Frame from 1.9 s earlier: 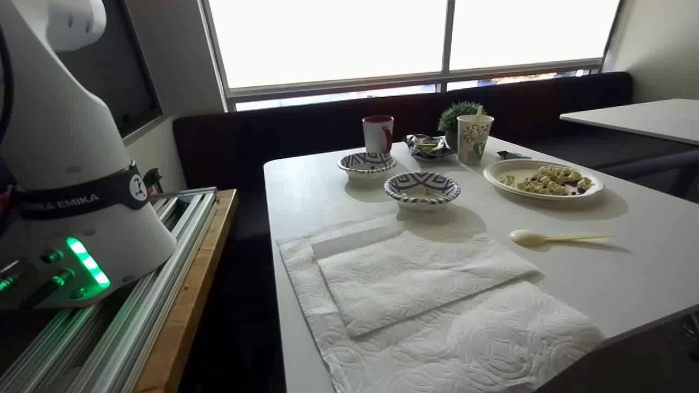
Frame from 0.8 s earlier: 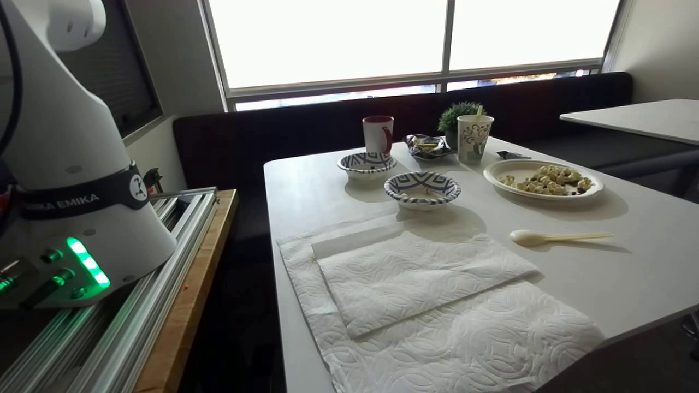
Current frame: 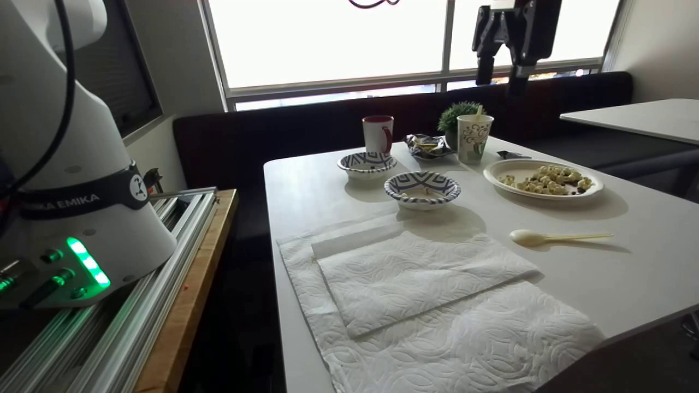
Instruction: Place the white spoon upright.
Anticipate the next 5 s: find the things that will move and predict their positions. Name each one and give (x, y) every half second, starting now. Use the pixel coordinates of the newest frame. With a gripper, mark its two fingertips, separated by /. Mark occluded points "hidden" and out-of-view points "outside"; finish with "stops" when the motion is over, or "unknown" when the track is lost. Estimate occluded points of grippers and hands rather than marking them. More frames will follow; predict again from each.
gripper: (517, 97)/(487, 87) (565, 147)/(529, 125) (594, 171)/(555, 144) (576, 188)/(542, 159) (573, 213)/(544, 179) (592, 231)/(559, 194) (594, 245)/(559, 206) (599, 253)/(564, 213) (597, 258)/(565, 221) (592, 256)/(570, 230) (588, 250)/(572, 230)

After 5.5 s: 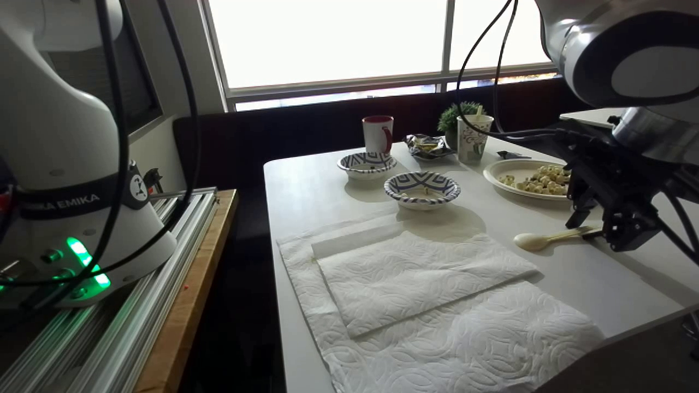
white plastic spoon: (558, 237) (553, 232) (555, 221) (558, 210) (580, 207) (598, 216) (605, 228) (608, 230) (633, 219) (652, 196) (640, 184)
gripper: (585, 244)/(572, 229) (580, 237)/(574, 230) (580, 237)/(574, 230) (587, 216)/(581, 210) (625, 209)/(615, 204) (646, 211)/(634, 209) (655, 218)/(642, 219) (654, 218)/(642, 220) (676, 210)/(662, 214) outside/(694, 176) (675, 155)/(667, 165)

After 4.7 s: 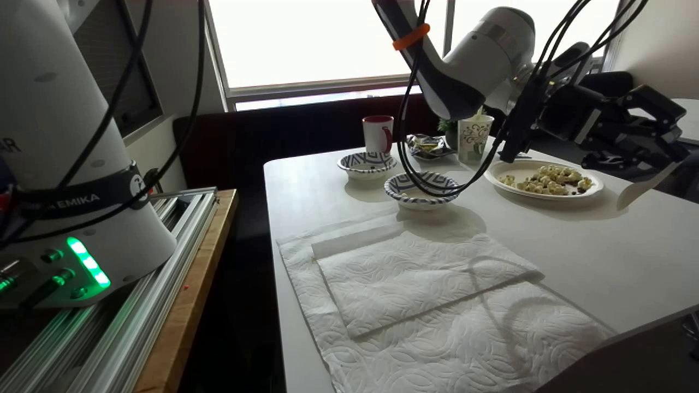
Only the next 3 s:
white plastic spoon: (648, 184) (634, 190) (641, 259) (655, 271) stops
gripper: (691, 158)/(682, 167) (676, 157)/(668, 166) (688, 150)/(668, 174) (684, 141)/(657, 176) outside/(675, 108) outside outside/(670, 74)

